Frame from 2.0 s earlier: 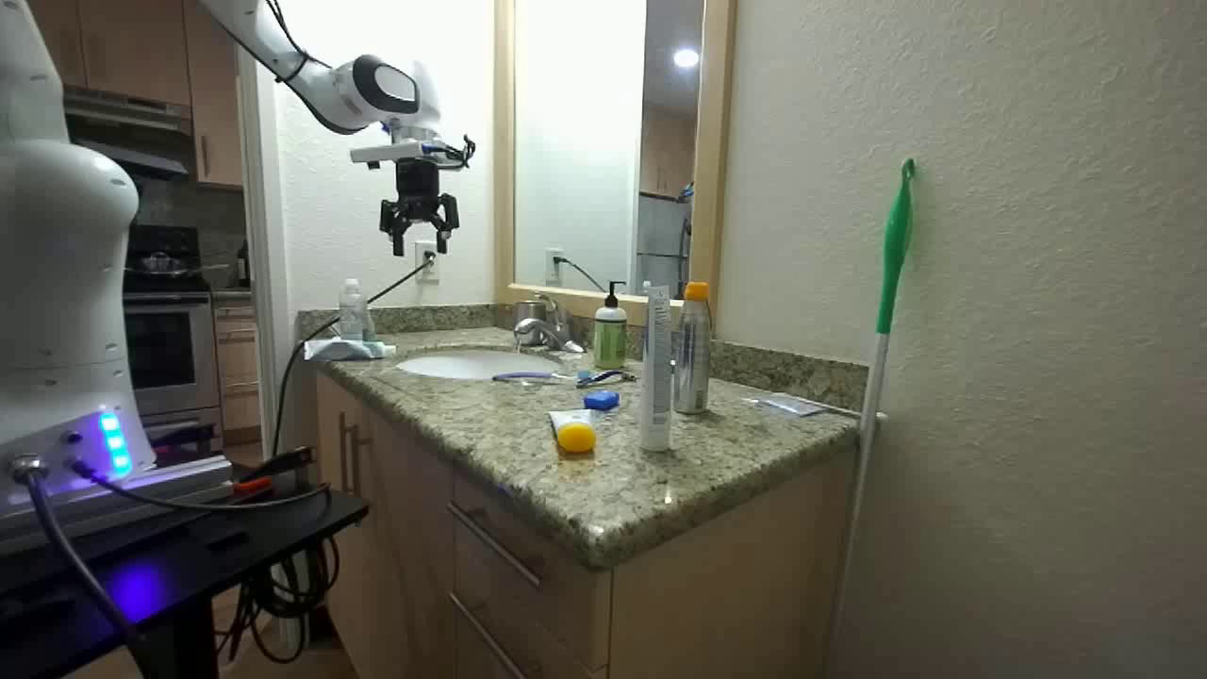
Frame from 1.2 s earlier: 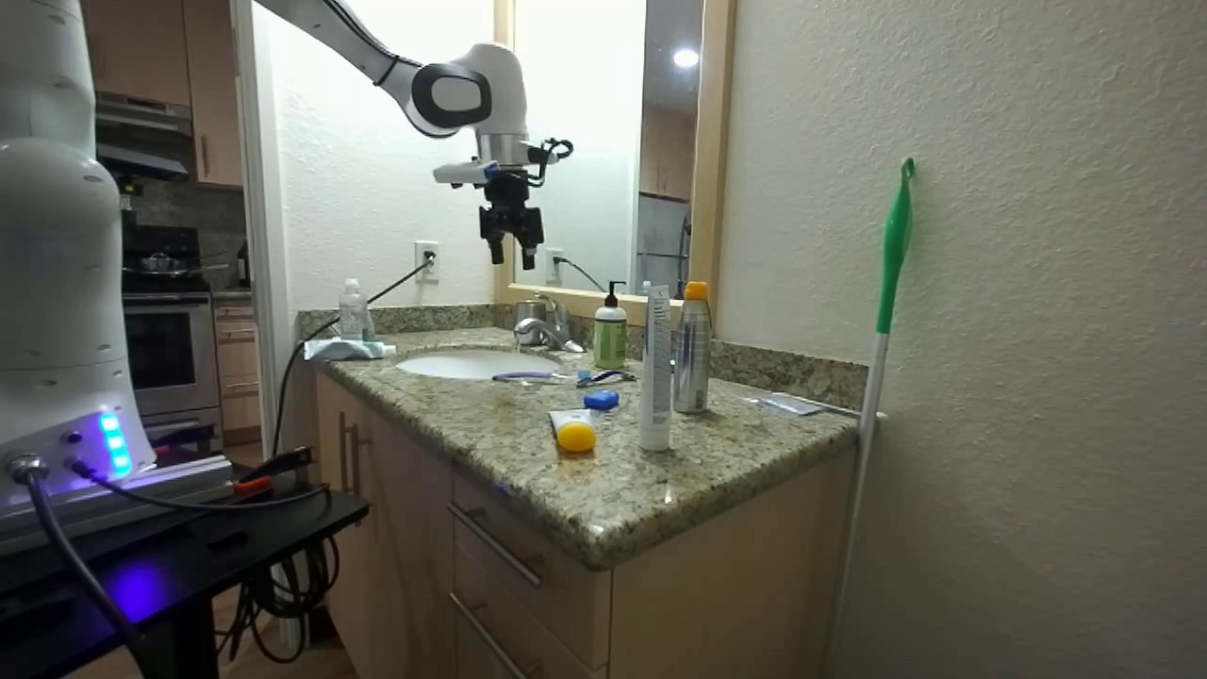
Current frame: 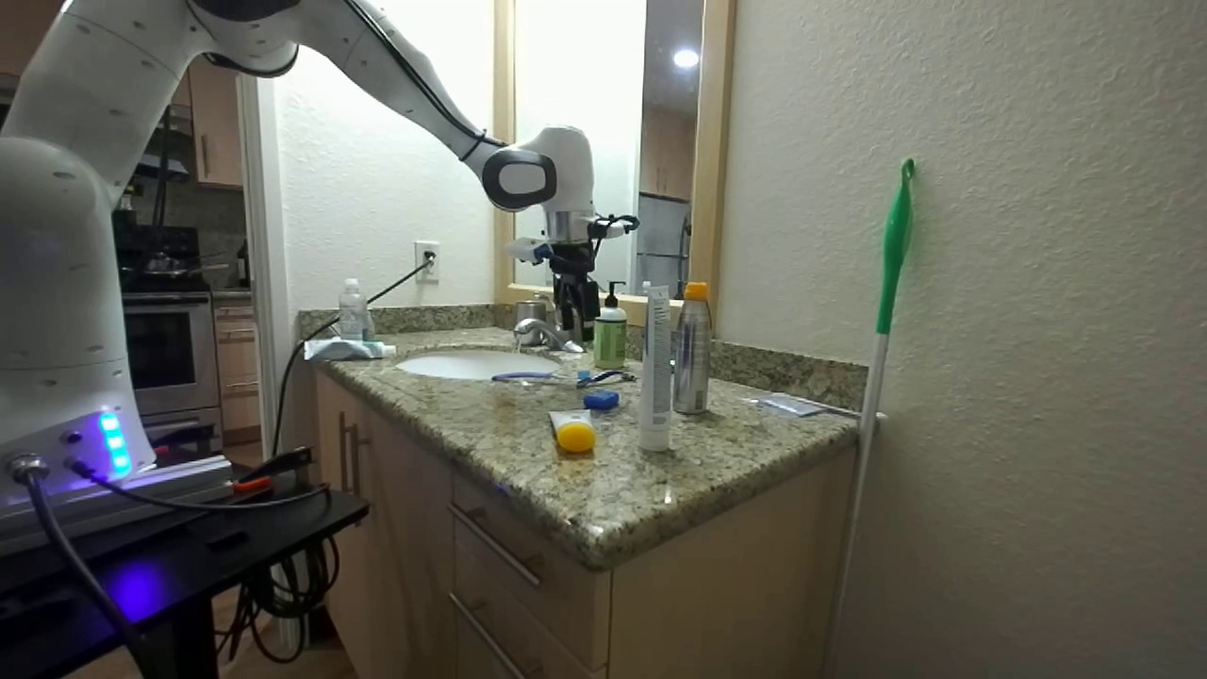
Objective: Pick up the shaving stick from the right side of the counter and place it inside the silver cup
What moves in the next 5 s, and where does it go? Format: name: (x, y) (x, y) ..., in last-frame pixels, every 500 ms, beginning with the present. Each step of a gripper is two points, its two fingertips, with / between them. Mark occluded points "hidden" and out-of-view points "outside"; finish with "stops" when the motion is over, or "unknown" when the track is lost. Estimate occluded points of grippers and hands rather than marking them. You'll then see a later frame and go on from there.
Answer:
dark shaving razor: (605, 379) (605, 379) (605, 379) (605, 379) (605, 379) (605, 379) (605, 379) (605, 379) (589, 366) (548, 332) (507, 298)
gripper: (588, 341)/(568, 331) (589, 354)/(565, 347) (593, 358)/(569, 351) (614, 374)/(592, 368) (618, 374)/(595, 368) (620, 377)/(598, 371) (624, 384)/(604, 379) (619, 383)/(611, 381) (629, 374)/(626, 373) (623, 322)/(620, 321) (527, 298)/(523, 297)

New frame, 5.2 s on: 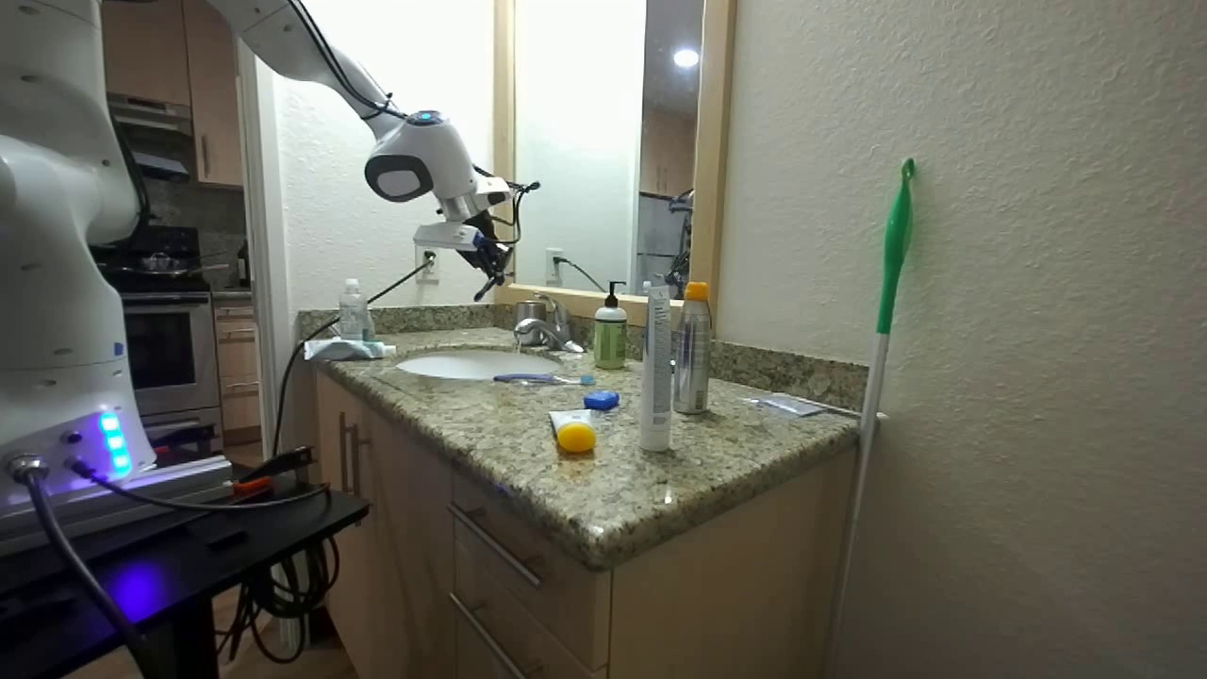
dark shaving razor: (490, 285) (464, 260) (475, 248) (495, 231) (503, 247) (511, 262) (516, 270) (519, 273) (526, 276) (534, 278) (530, 293)
gripper: (499, 283)/(495, 282) (469, 262)/(464, 262) (483, 242)/(478, 243) (505, 234)/(501, 234) (513, 256)/(508, 256) (517, 262)/(513, 262) (515, 268)/(510, 268) (526, 264)/(522, 265) (522, 268)/(517, 269) (534, 265)/(530, 265) (530, 277)/(525, 278)

